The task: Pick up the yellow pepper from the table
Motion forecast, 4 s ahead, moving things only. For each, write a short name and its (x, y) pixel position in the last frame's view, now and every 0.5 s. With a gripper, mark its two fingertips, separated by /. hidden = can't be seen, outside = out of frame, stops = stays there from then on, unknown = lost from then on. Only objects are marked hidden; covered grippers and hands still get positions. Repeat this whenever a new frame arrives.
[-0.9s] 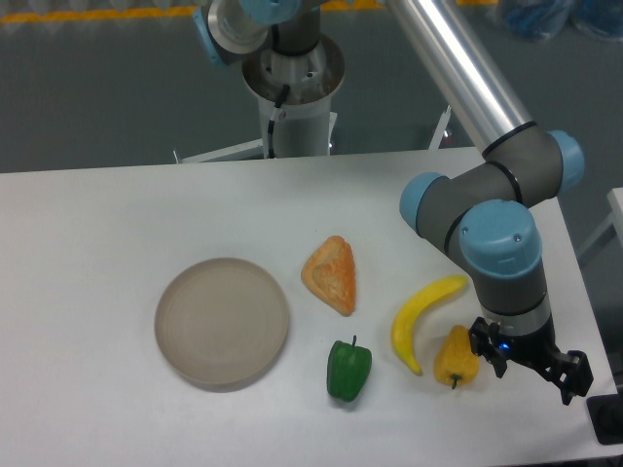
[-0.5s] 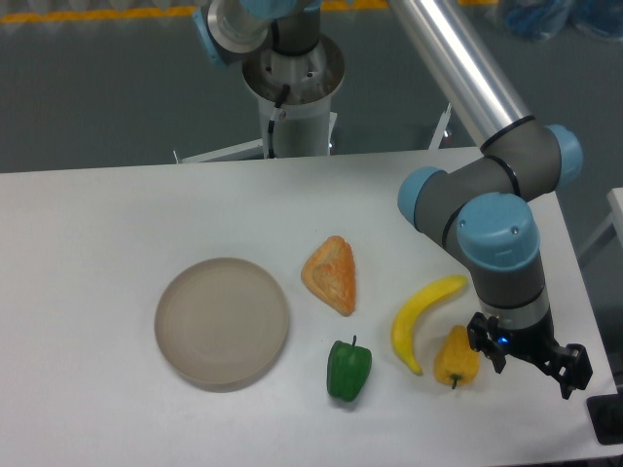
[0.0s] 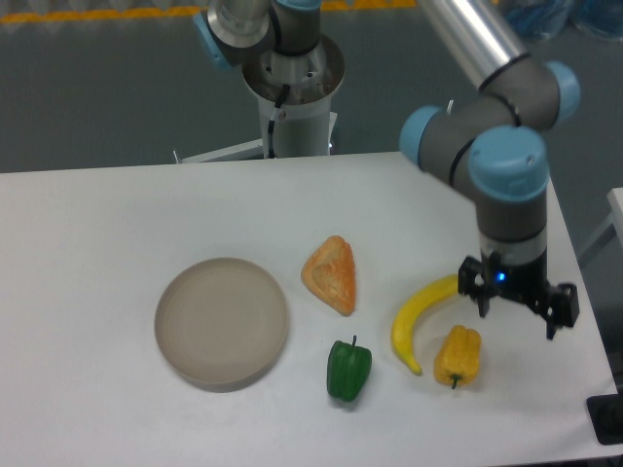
yellow pepper: (458, 357) (458, 357) (458, 357) (458, 357) (458, 357) (463, 361) (470, 361) (467, 334) (464, 306)
gripper: (549, 334)/(486, 314) (515, 312)/(455, 297) (505, 347)/(448, 332) (496, 362)/(441, 348) (492, 360)/(438, 347) (474, 361)/(451, 355) (488, 369)/(464, 364) (481, 321)/(456, 313) (483, 309)/(460, 300)

